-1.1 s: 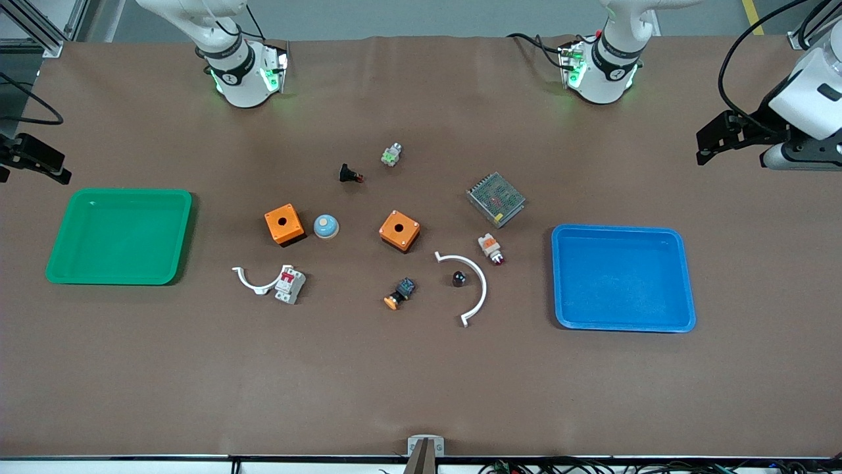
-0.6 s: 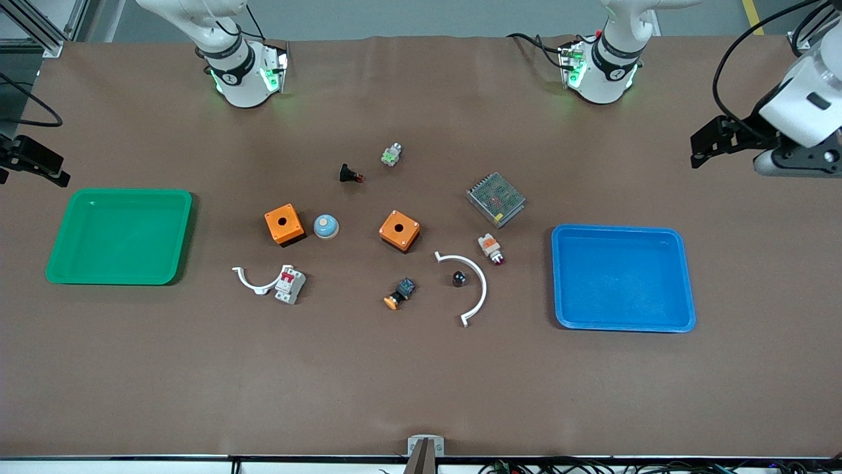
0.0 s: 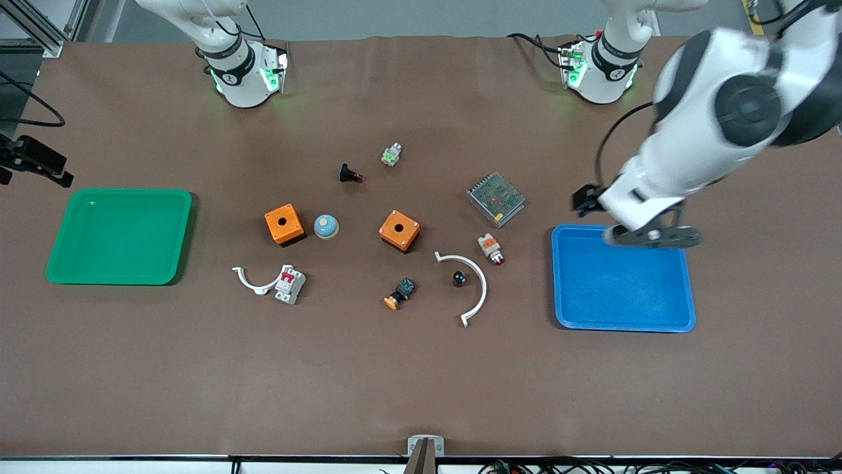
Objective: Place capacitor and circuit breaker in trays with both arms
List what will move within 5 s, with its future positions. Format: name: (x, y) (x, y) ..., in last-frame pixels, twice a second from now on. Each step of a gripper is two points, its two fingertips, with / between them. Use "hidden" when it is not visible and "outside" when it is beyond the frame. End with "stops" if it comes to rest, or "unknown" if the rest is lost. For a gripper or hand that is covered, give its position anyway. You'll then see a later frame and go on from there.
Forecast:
white circuit breaker with red switch: (289, 283) (289, 283) (289, 283) (289, 283) (289, 283) (289, 283) (242, 282) (165, 277) (148, 266) (142, 254) (135, 242)
small black capacitor: (459, 278) (459, 278) hidden hidden hidden hidden hidden hidden hidden hidden (631, 278)
robot's left gripper: (584, 211)/(633, 214) (482, 246)/(522, 240) (451, 268)/(479, 262) (446, 277)/(469, 272) (448, 281)/(469, 277) (451, 282)/(464, 280) (515, 299)/(529, 296) (618, 290)/(631, 288) (623, 281)/(639, 279) (650, 291)/(691, 285) (708, 232)/(766, 224)
robot's right gripper: (11, 179)/(68, 182) (70, 201)/(117, 205) (165, 259)/(205, 268) (237, 278)/(271, 292) (271, 278)/(303, 291) (283, 281)/(301, 288) (263, 294)/(276, 301) (158, 281)/(174, 283) (102, 249)/(116, 246) (123, 243)/(136, 240) (84, 238)/(117, 231)

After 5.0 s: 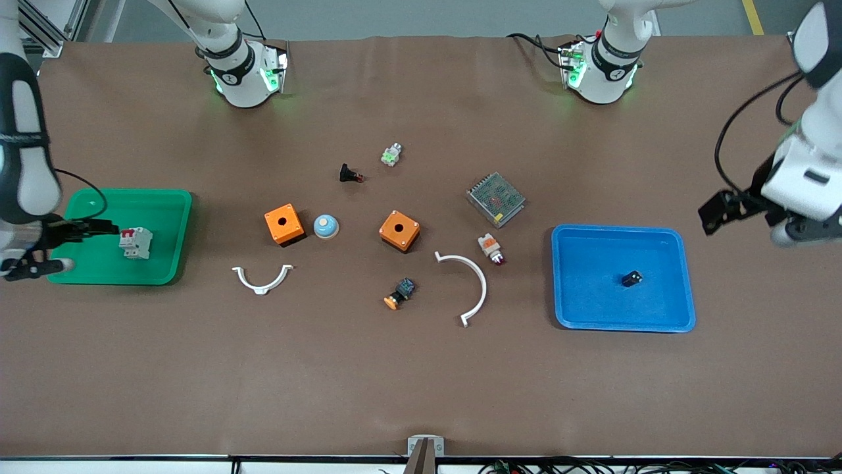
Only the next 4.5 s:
robot's left gripper: (708, 232)/(766, 224) (728, 175)/(789, 170) (741, 168)/(800, 163) (725, 163)/(784, 159) (721, 163)/(781, 160) stops
robot's right gripper: (84, 238)/(117, 231) (29, 235)/(69, 231) (56, 217)/(101, 219) (44, 182)/(94, 186) (39, 167)/(91, 169) stops

